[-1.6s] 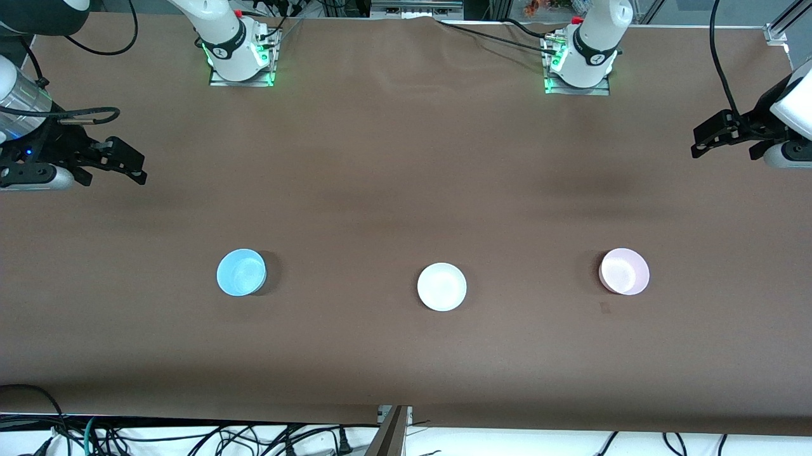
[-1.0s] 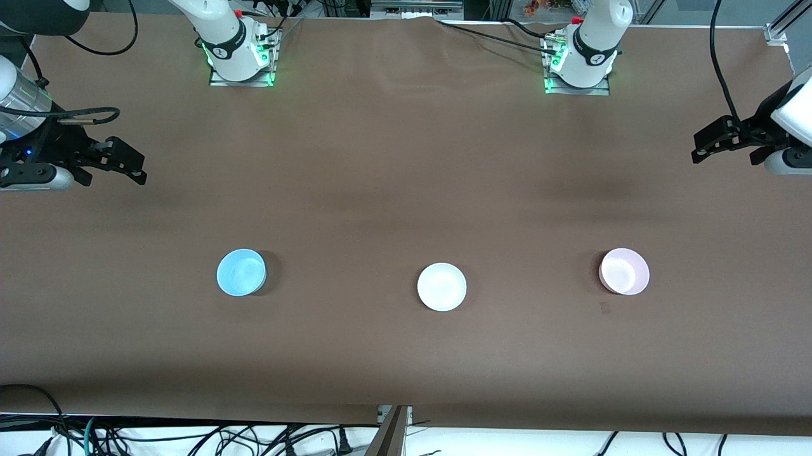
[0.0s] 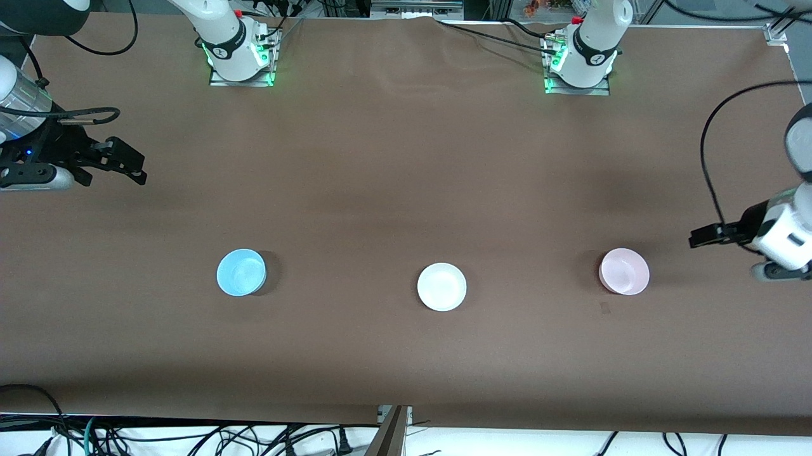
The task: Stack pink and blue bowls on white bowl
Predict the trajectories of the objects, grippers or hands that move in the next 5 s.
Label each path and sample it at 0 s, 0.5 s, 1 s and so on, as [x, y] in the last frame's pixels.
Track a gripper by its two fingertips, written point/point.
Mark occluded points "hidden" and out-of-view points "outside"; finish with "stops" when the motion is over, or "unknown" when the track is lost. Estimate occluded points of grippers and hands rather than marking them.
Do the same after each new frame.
robot's left gripper: [691, 244]/[734, 241] [670, 267]/[709, 265] [652, 271]/[687, 271] [639, 266]/[670, 267] [633, 264]/[663, 266] [634, 264]/[660, 266] [636, 264]/[655, 266] [638, 265]/[651, 266] [640, 266]/[645, 266] stops
robot's right gripper: [92, 182]/[142, 181] [92, 182]/[142, 181] [95, 184]/[144, 183] [95, 185]/[145, 184] [95, 186]/[145, 184] [96, 187]/[146, 185] [97, 188]/[146, 185] [101, 191]/[150, 189] [102, 192]/[151, 189] [113, 199]/[160, 196] [131, 210]/[176, 207]

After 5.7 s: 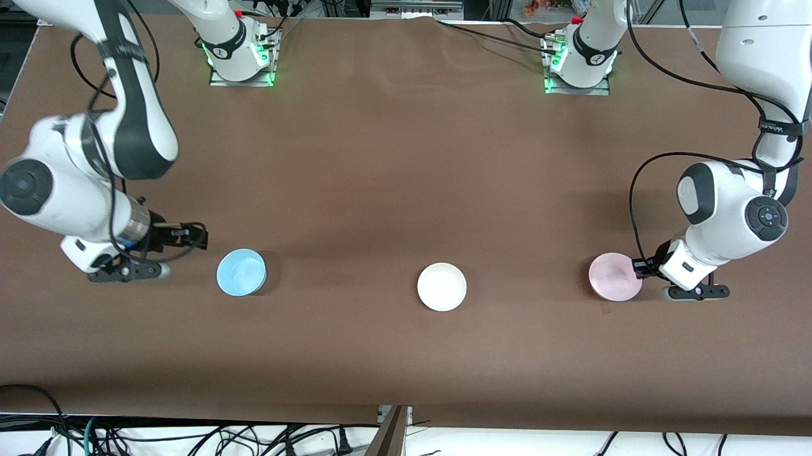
pink bowl: [615, 276] [578, 281] [534, 276] [491, 267] [463, 264] [452, 269] [448, 274] [444, 277] stops
blue bowl: [241, 272] [241, 272] [241, 272] [241, 272] [241, 272] [241, 272] [243, 273] [244, 274] [234, 271] [226, 268] [225, 264]
robot's left gripper: [638, 276]/[639, 275] [598, 276]/[598, 276] [557, 272]/[557, 272] [509, 258]/[510, 258] [479, 255]/[480, 255] [473, 260]/[474, 260] [464, 265]/[465, 265] [463, 267]/[464, 267] stops
robot's right gripper: [163, 249]/[204, 246] [186, 267]/[222, 264] [197, 279]/[231, 277] [204, 279]/[235, 277] [206, 278]/[235, 276] [212, 277]/[233, 276] [222, 276]/[228, 276] [224, 277]/[225, 277] [211, 279]/[212, 279] [199, 267]/[200, 266] [191, 260]/[192, 259]

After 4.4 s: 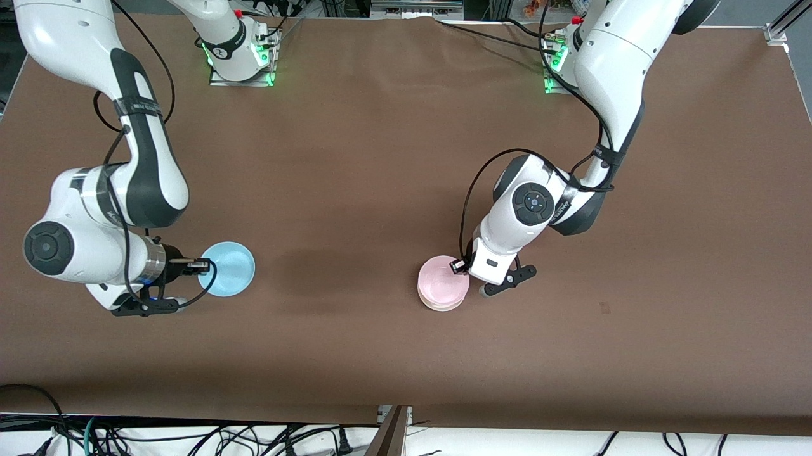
blue bowl: [226, 269] [225, 264] [225, 260] [225, 256] [237, 255] [266, 256] [370, 264] [428, 266] [442, 268] [439, 277] [440, 279]
robot's left gripper: [463, 271]/[463, 270] [461, 272]/[462, 271] [459, 275]/[466, 272] [457, 280]/[467, 275] [463, 280]/[463, 280] [489, 285]/[489, 285] [538, 281]/[538, 281] [616, 285]/[616, 285] [670, 275]/[670, 275] [672, 270]/[672, 270] [666, 249]/[666, 249]
robot's right gripper: [202, 270]/[203, 270] [190, 260]/[191, 260] [196, 259]/[197, 259] [199, 258]/[200, 258] [212, 256]/[213, 256] [239, 254]/[240, 254] [345, 260]/[346, 260] [408, 259]/[409, 259] [422, 260]/[423, 260] [419, 269]/[419, 269] [420, 271]/[421, 271]

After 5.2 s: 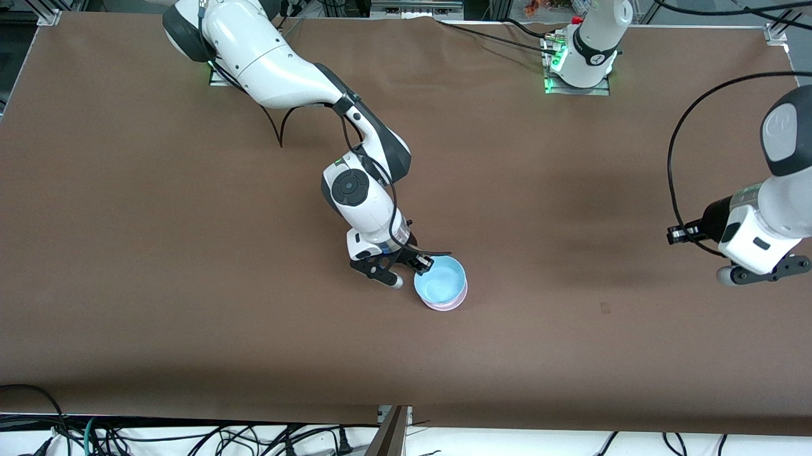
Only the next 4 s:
robot's left gripper: [670, 239]/[670, 239] [680, 197]/[681, 197] [697, 149]/[705, 148] [685, 119]/[714, 118] [657, 163]/[704, 162] [655, 176]/[699, 175] [653, 179]/[700, 178] [654, 165]/[703, 168] [657, 164]/[705, 165]
robot's right gripper: [420, 272]/[421, 272] [420, 272]/[420, 272] [420, 272]/[421, 273] [418, 273]/[425, 275] [404, 265]/[431, 277] [312, 274]/[347, 290] [194, 229]/[236, 237] [135, 170]/[180, 173] [111, 170]/[158, 170]

